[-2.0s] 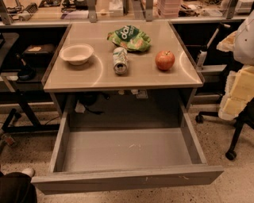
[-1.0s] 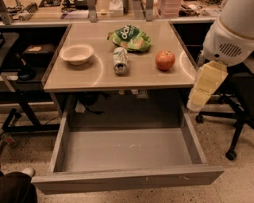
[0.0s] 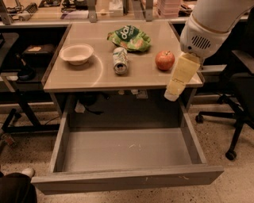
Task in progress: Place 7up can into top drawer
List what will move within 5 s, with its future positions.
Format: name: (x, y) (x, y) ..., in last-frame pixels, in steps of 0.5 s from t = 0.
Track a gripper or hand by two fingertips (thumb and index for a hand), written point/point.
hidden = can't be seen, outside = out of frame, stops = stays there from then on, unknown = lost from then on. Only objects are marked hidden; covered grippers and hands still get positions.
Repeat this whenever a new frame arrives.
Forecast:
robot gripper: (170, 99)/(180, 48) (140, 84)/(153, 41) (138, 84)/(152, 41) (130, 79)/(148, 43) (122, 75)/(143, 46) (116, 69)/(141, 46) (112, 61)/(145, 42) (106, 64)/(139, 45) (97, 67)/(129, 48) (94, 68)/(128, 50) (97, 69)/(131, 51)
human hand: outside outside outside outside outside outside outside outside outside (8, 105)/(1, 112) (11, 108)/(3, 117)

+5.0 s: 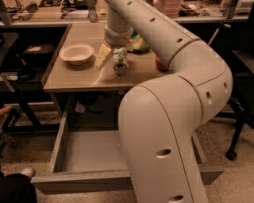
green and white 7up can: (121, 61) (121, 61) (120, 61) (119, 61) (117, 62) (122, 62) (127, 62) (128, 63) (130, 68) (133, 80) (134, 87)
robot gripper: (97, 69)/(131, 51) (103, 71)/(133, 55) (110, 72)/(128, 60) (112, 72)/(126, 61) (113, 71)/(124, 61) (118, 71)/(129, 61) (123, 71)/(134, 60) (124, 72)/(136, 61) (125, 77)/(138, 65) (127, 89)/(141, 77) (127, 96)/(142, 83)
human hand: (11, 108)/(3, 117) (5, 114)/(2, 121) outside outside outside outside outside outside outside outside outside

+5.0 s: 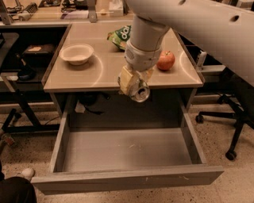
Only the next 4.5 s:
green and white 7up can: (134, 87) (134, 104) (135, 113) (133, 126) (132, 135) (132, 142) (133, 147) (133, 148) stops
robot gripper: (127, 96)/(142, 83) (128, 113)/(143, 100) (128, 122)/(144, 110) (126, 133)/(140, 123) (124, 142)/(139, 132) (125, 148)/(139, 139) (125, 152)/(140, 144) (125, 153)/(140, 145) (126, 153)/(141, 146) (126, 153)/(143, 146)

